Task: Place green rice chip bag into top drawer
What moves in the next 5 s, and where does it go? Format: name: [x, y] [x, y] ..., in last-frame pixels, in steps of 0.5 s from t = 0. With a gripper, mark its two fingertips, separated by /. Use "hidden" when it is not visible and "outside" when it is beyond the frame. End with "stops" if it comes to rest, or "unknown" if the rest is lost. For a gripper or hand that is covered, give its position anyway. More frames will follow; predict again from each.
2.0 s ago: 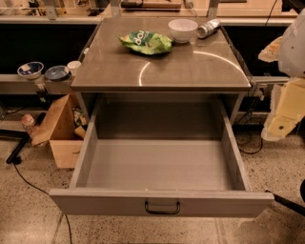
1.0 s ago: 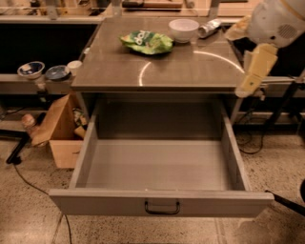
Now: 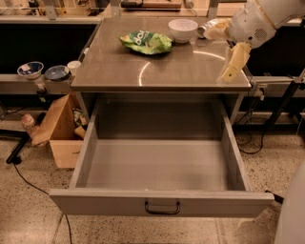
robot gripper with yellow fingers: [205, 35]/[223, 81] [197, 27]/[210, 74] [186, 24]/[197, 71] [176, 26]/[184, 71] [169, 39]/[175, 80] [166, 37]/[171, 79] [160, 34]/[165, 77] [152, 33]/[160, 77] [150, 32]/[158, 77] [153, 30]/[160, 74] [152, 30]/[158, 74]

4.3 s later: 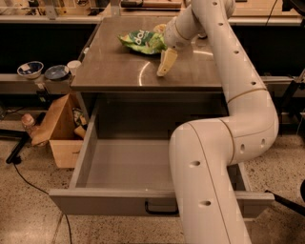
robot gripper with yellow fingers: [154, 30]/[160, 74] [152, 30]/[159, 74] [151, 29]/[157, 74] [149, 29]/[156, 73] [149, 29]/[155, 73] [148, 39]/[154, 70] [149, 46]/[152, 62] [149, 49]/[150, 55] [148, 49]/[149, 55] [148, 49]/[149, 56] [148, 49]/[149, 59]

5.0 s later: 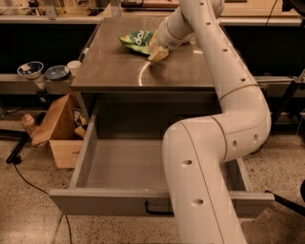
green rice chip bag: [146, 42] [146, 42] [146, 42] [146, 42] [146, 42] [146, 42] [146, 42] [146, 41] [145, 39] [146, 38] [147, 35]
robot gripper with yellow fingers: [148, 49]/[149, 59] [148, 30]/[153, 68] [148, 20]/[155, 68] [147, 15]/[155, 65] [147, 10]/[156, 61] [146, 18]/[155, 63] [145, 20]/[155, 62] [146, 25]/[154, 59] [148, 40]/[150, 50] [147, 38]/[149, 47] [148, 36]/[149, 44]

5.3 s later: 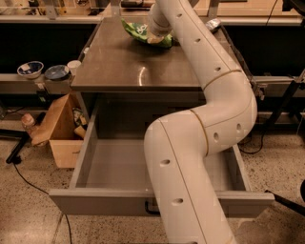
green rice chip bag: [147, 34] [152, 30] [154, 27] [161, 30] [167, 34] [169, 36] [169, 36] [172, 37] [174, 39] [173, 38] [171, 37]
robot gripper with yellow fingers: [148, 35]/[150, 41] [151, 26]/[152, 33] [152, 20]/[153, 27] [160, 22]/[161, 28] [165, 24]/[166, 30] [168, 27]/[169, 32] [169, 27]/[169, 32] [174, 26]/[176, 32] [183, 28]/[185, 34] stops

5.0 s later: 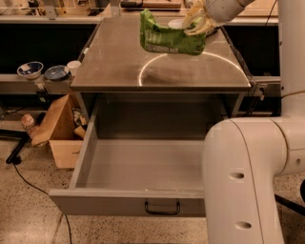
green rice chip bag: [171, 37] [170, 33] [172, 30] [177, 28] [181, 26] [193, 31] [207, 27] [216, 31] [206, 52] [202, 59] [197, 78]
robot gripper with yellow fingers: [183, 27]/[186, 32] [188, 24]/[190, 30] [194, 21]/[197, 27] [200, 19]/[203, 25] [203, 18]/[206, 24] [215, 22]/[217, 28] [228, 17]/[230, 24] [232, 21]/[234, 29] [219, 46]/[221, 53] [214, 54]/[216, 61] [206, 73]/[209, 80]

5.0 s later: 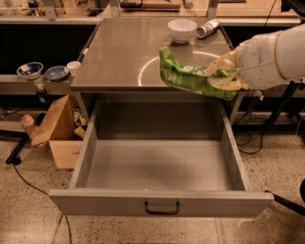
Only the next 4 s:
green rice chip bag: [197, 78] [193, 95] [189, 112] [186, 123] [184, 133] [184, 137] [185, 140] [186, 141] [190, 145]
robot gripper with yellow fingers: [206, 73]/[209, 80] [199, 91]/[202, 98] [192, 110]/[194, 117] [189, 121]/[192, 127] [187, 132]/[190, 138] [188, 136]/[191, 142] [188, 140]/[192, 146] [187, 137]/[194, 150] [183, 130]/[200, 161]

